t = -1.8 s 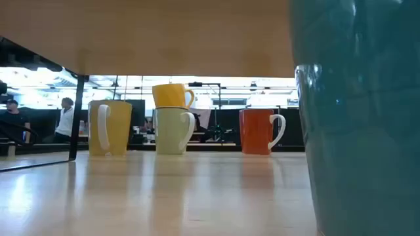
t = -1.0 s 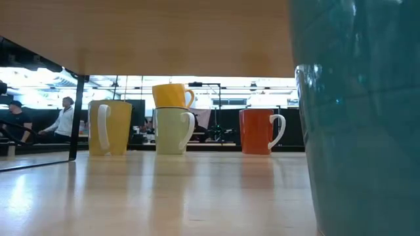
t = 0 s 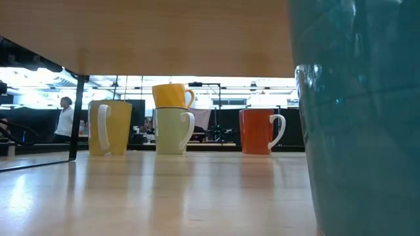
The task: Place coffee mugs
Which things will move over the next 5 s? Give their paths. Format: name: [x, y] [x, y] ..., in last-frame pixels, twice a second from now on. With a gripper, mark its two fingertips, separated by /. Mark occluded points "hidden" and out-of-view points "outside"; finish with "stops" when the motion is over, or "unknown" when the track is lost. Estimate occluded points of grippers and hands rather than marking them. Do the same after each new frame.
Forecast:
left gripper: outside outside outside outside outside outside outside outside [108, 110]/[83, 108] [105, 111]/[87, 110] [100, 112]/[92, 113]

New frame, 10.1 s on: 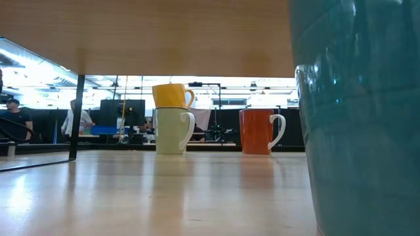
left gripper: outside outside outside outside outside outside outside outside outside [163, 83]/[160, 84] [165, 93]/[162, 93]

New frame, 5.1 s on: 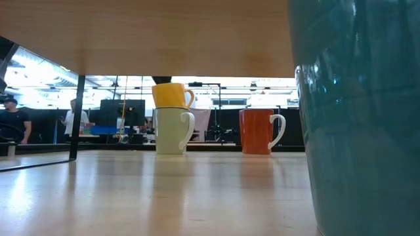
small yellow mug: [171, 96] [171, 96] [169, 95] [177, 82] [184, 71] hidden hidden hidden hidden hidden hidden

